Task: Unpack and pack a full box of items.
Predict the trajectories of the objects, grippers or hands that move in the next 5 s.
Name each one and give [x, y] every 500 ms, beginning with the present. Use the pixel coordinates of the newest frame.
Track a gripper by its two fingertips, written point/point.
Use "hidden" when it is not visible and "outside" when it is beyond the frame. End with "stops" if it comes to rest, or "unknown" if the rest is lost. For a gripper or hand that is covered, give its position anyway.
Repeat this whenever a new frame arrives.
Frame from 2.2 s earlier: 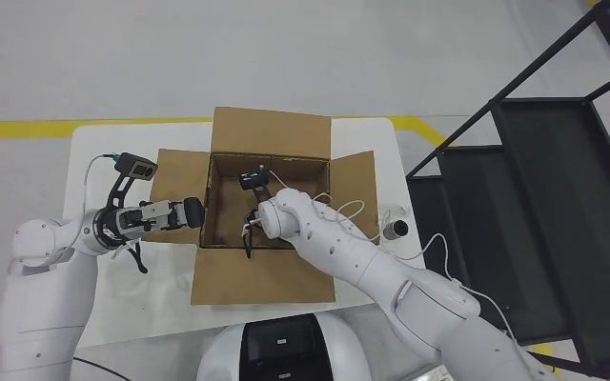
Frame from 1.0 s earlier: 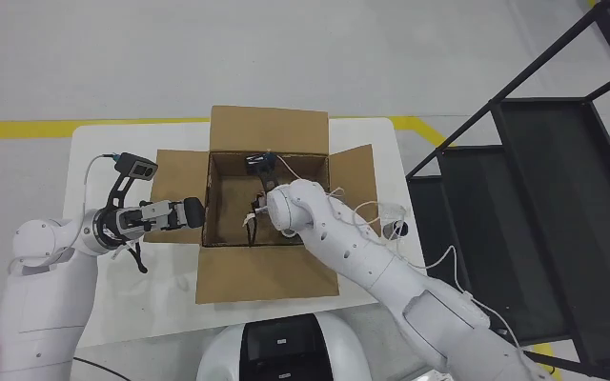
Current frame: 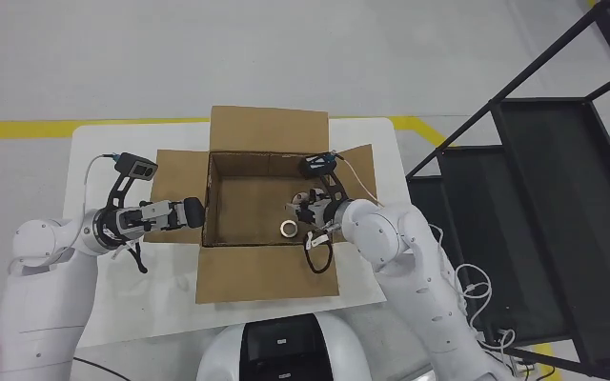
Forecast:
metal flange with holes: [301, 202] [305, 202] [337, 199] [363, 209] [382, 237] [387, 253] [378, 251] stops
robot's right gripper: [287, 207]/[307, 200] [287, 207]/[307, 200] [290, 207]/[310, 200] [386, 194]/[404, 197] [399, 239]/[417, 243] [369, 252]/[387, 254] [371, 248]/[389, 251] [367, 246]/[385, 250] [365, 243]/[406, 254] [396, 209]/[437, 227] [343, 202]/[387, 194]

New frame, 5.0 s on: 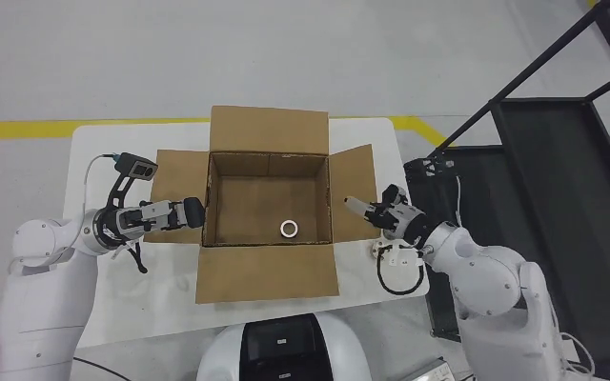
silver metal ring: [289, 229] [289, 229] hidden hidden hidden hidden hidden [289, 228] [288, 227] [286, 224] [281, 218]
robot's right gripper: [343, 202]/[387, 194] [267, 239]/[318, 218] [267, 229]/[317, 216] [267, 228]/[317, 216] [267, 228]/[317, 216] [267, 228]/[317, 216] [267, 227]/[315, 213] [283, 224]/[305, 219] [281, 228]/[302, 223] [292, 222]/[292, 222] [286, 216]/[287, 216]

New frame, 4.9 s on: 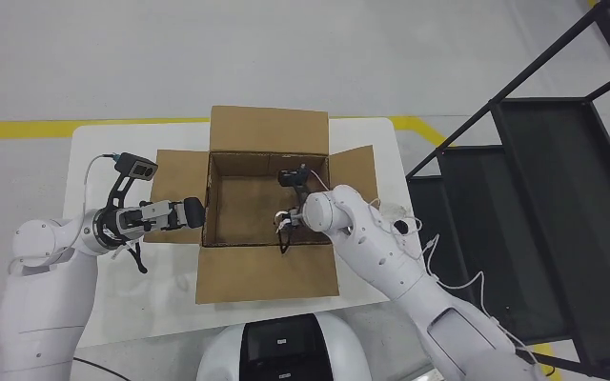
silver metal ring: [282, 219] [276, 215] [271, 214] [266, 214] [283, 223] [339, 238] [372, 262] [388, 261] [399, 259] stops
robot's right gripper: [288, 218]/[288, 218] [280, 213]/[281, 213] [268, 213]/[268, 212] [268, 213]/[269, 212] [273, 223]/[274, 222] [349, 229]/[350, 229] [374, 261]/[375, 261] [391, 261]/[391, 261] [404, 260]/[404, 261] [405, 258]/[406, 258] [395, 251]/[416, 263]

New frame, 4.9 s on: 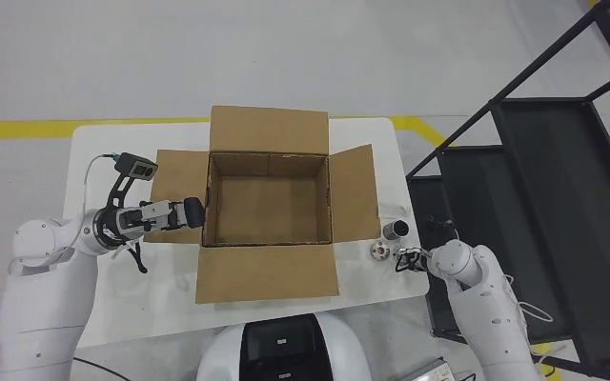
silver metal ring: [400, 255] [399, 255] [399, 255] [399, 255] [399, 255] [400, 253] [408, 249] [405, 230] [369, 220] [318, 222] [277, 232]
robot's right gripper: [399, 254]/[411, 260] [397, 245]/[430, 265] [412, 256]/[423, 263] [399, 250]/[412, 257] [398, 254]/[411, 260] [404, 254]/[404, 254] [412, 255]/[412, 255] [410, 227]/[410, 227] [355, 220]/[355, 220] [307, 208]/[307, 208] [301, 220]/[327, 219]

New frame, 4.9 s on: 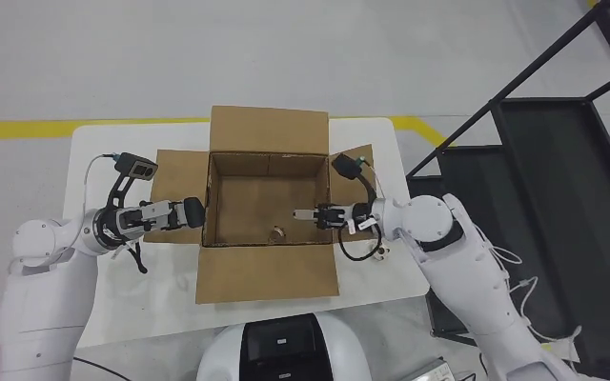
metal flange with holes: [379, 251] [379, 251] [379, 251] [379, 251] [380, 250] [388, 244] [401, 227] [383, 200] [321, 212] hidden hidden
silver metal ring: [277, 234] [273, 224] [270, 215] [270, 215] [270, 215] [270, 215] [270, 215] [270, 215] [270, 215] hidden hidden
robot's right gripper: [294, 214]/[317, 216] [366, 237]/[383, 229] [379, 252]/[412, 255] [369, 241]/[410, 252] [362, 245]/[398, 254] [374, 248]/[392, 253] [400, 225]/[417, 233] [371, 192]/[389, 194] [304, 213]/[325, 207] [275, 214]/[296, 208] [258, 215]/[279, 209]

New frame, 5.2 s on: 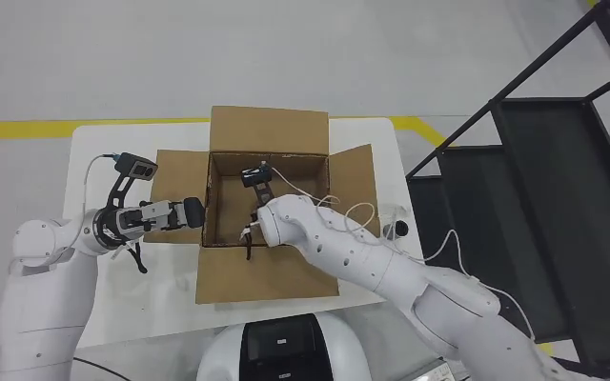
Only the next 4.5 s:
robot's right gripper: [256, 213]/[276, 207] [241, 214]/[285, 204] [296, 208]/[345, 202] [389, 186]/[425, 203] [390, 199]/[428, 223] [381, 213]/[416, 236] [387, 219]/[402, 229] [386, 221]/[401, 231] [373, 217]/[409, 238] [370, 220]/[401, 237]

